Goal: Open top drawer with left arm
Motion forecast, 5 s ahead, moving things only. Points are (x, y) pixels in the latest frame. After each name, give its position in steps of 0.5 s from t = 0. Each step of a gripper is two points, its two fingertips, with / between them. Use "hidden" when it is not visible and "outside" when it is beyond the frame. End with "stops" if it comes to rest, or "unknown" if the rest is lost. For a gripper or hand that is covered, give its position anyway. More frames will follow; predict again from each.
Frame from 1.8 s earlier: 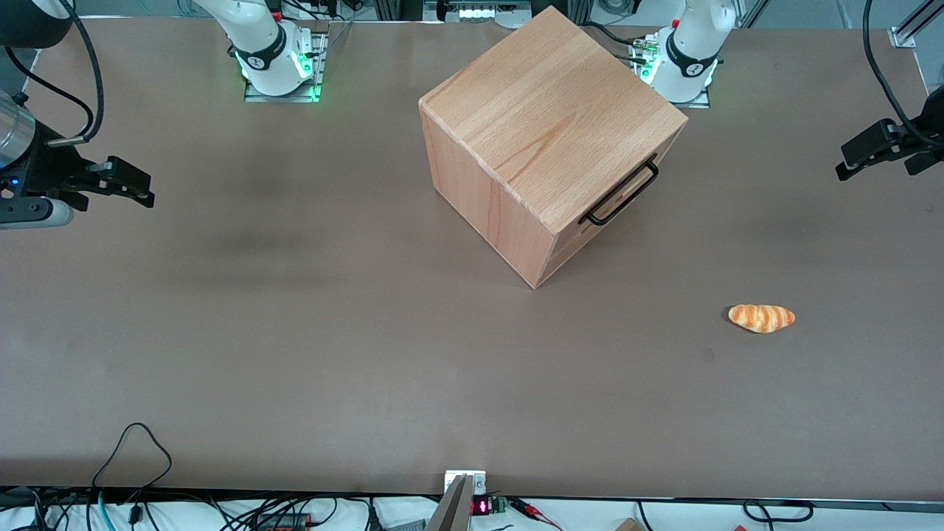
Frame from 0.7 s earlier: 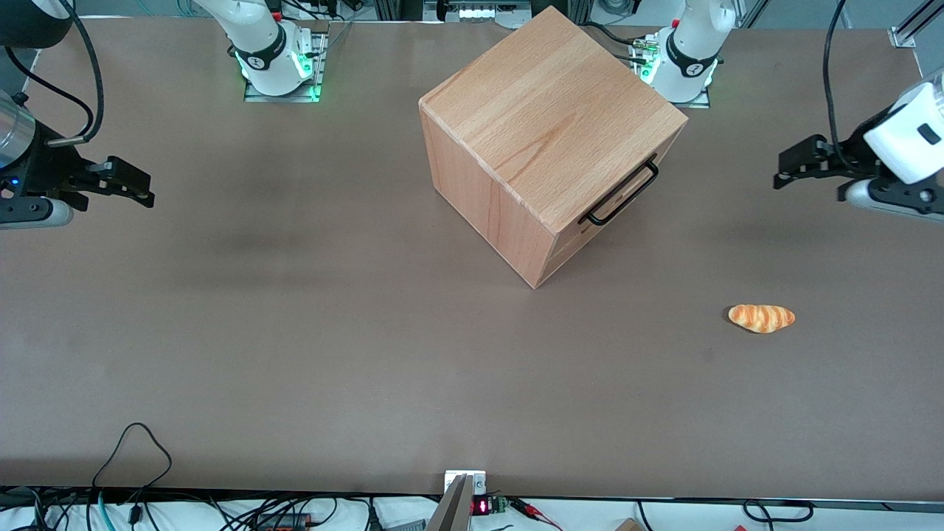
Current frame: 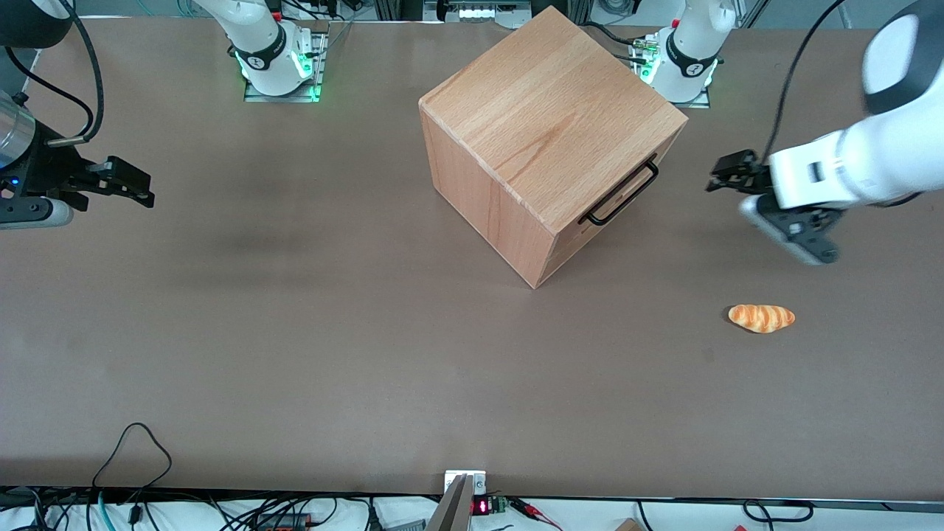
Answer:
wooden top drawer with black handle: (572, 153) (572, 153) (572, 153) (572, 153) (572, 153) (572, 153) (572, 153) (572, 153) (578, 160) (593, 172) (604, 181)
gripper: (712, 188)/(756, 220) (649, 194)/(682, 226) (635, 196)/(663, 229) (631, 190)/(656, 225) (626, 189)/(650, 224) (622, 192)/(645, 227) (617, 196)/(640, 231) (617, 198)/(640, 233) (619, 206)/(643, 241) (642, 229)/(670, 263) (652, 237)/(681, 271)

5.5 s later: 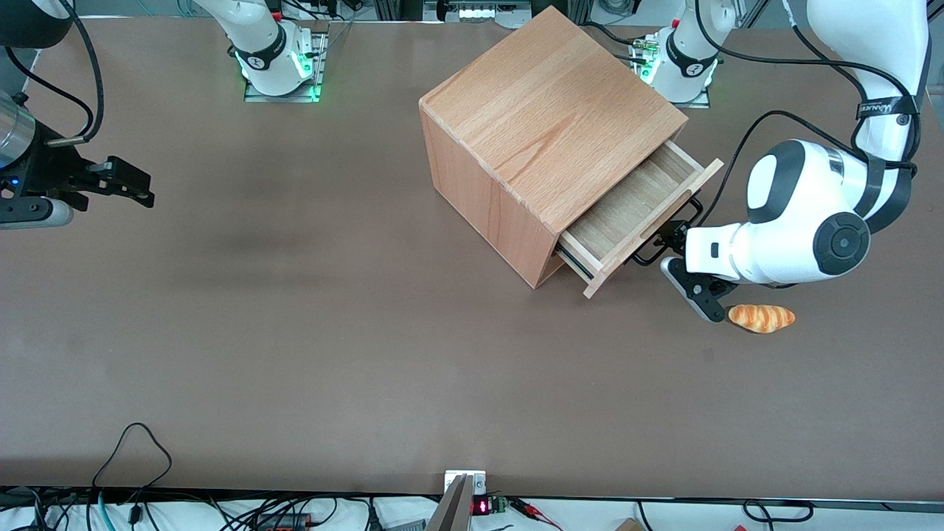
wooden top drawer with black handle: (612, 187) (624, 197) (635, 206) (644, 214) (649, 218) (654, 221) stops
gripper: (659, 243)/(689, 277) (672, 255)/(703, 289) (683, 264)/(715, 297) (694, 273)/(726, 307) (702, 279)/(734, 312) (704, 280)/(736, 313) (703, 279)/(735, 311) (709, 272)/(741, 302) (720, 269)/(752, 299) (722, 265)/(755, 295) (740, 267)/(776, 298)

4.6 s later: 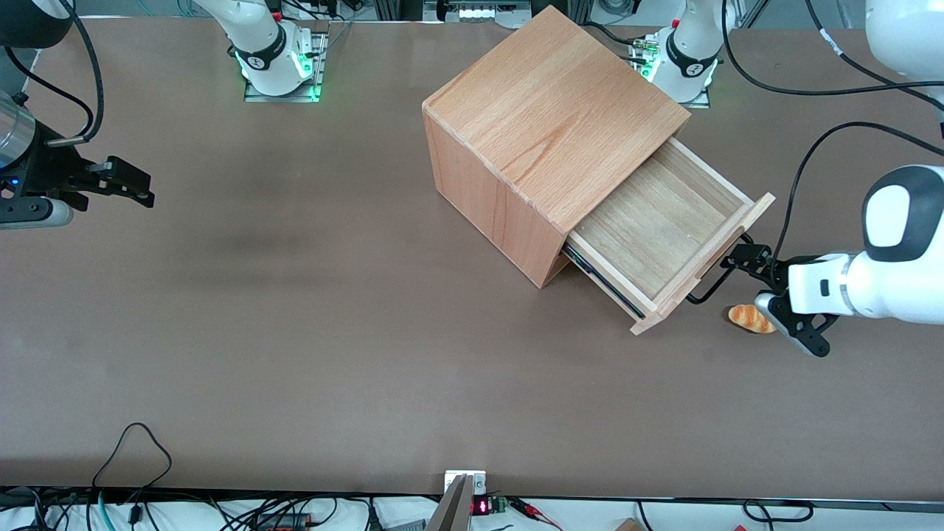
gripper: (725, 263)/(758, 293) (745, 268)/(782, 298) (802, 268)/(852, 288) (831, 257)/(890, 268) (859, 232)/(924, 236) (849, 196)/(917, 200) (838, 175)/(904, 177) (844, 164)/(908, 166) (855, 174)/(922, 176) (848, 183)/(914, 185) (836, 181)/(902, 183)

